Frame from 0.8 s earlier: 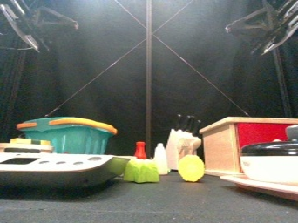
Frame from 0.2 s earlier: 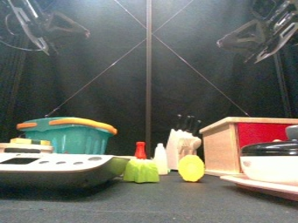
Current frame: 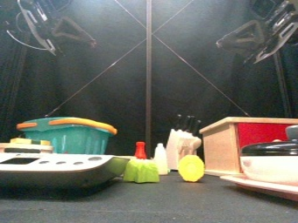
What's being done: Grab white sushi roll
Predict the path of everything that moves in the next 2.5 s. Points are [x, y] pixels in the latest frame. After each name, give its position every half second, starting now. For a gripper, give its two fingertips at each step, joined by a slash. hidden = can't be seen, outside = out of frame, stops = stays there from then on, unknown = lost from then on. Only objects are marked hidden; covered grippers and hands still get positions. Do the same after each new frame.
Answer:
left gripper: [95, 42]/[94, 46] [102, 70]/[101, 72] [105, 104]/[108, 105] [107, 137]/[115, 136] [107, 157]/[116, 153] [104, 164]/[114, 160]
right gripper: [217, 43]/[218, 46] [214, 50]/[215, 53] [213, 54]/[215, 57] [214, 57]/[215, 61] [214, 62]/[216, 65] [215, 64]/[216, 67]

